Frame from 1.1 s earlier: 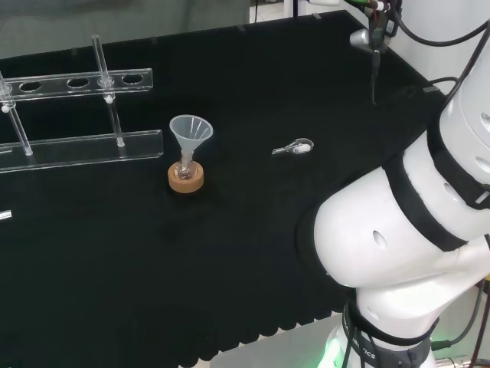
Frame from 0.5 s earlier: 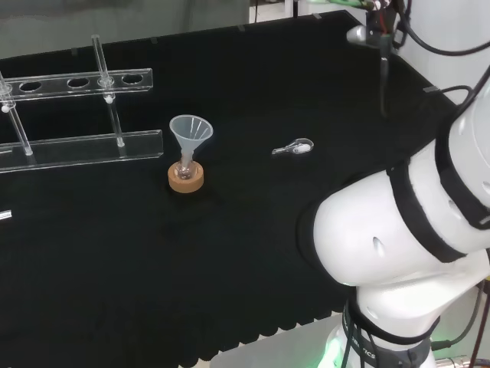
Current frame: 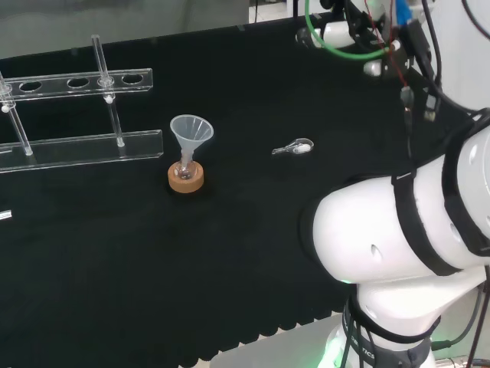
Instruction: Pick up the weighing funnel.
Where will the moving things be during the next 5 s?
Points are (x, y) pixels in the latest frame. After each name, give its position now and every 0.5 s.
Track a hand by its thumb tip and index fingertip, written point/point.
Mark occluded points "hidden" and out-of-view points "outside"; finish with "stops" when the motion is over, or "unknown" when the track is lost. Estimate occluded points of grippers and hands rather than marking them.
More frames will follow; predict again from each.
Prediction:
robot hand: (300, 37)/(325, 5) (307, 70)/(323, 36) (314, 103)/(322, 67) (308, 120)/(314, 83) (303, 136)/(306, 99) (297, 153)/(299, 115) (300, 154)/(303, 116) (301, 156)/(306, 118) (298, 158)/(303, 123) (295, 158)/(301, 125) (293, 158)/(300, 127)

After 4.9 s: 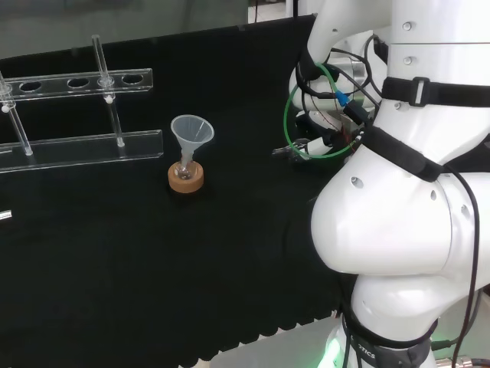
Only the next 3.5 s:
small glass weighing funnel: (296, 147) (295, 147) (296, 147) (298, 147) (298, 138) (299, 128) (300, 99) (302, 65)
robot hand: (293, 158)/(300, 126) (291, 158)/(300, 130) (291, 157)/(303, 136) (296, 158)/(305, 138) (297, 149)/(305, 128) (298, 140)/(305, 119) (299, 113)/(307, 90) (301, 80)/(311, 56)

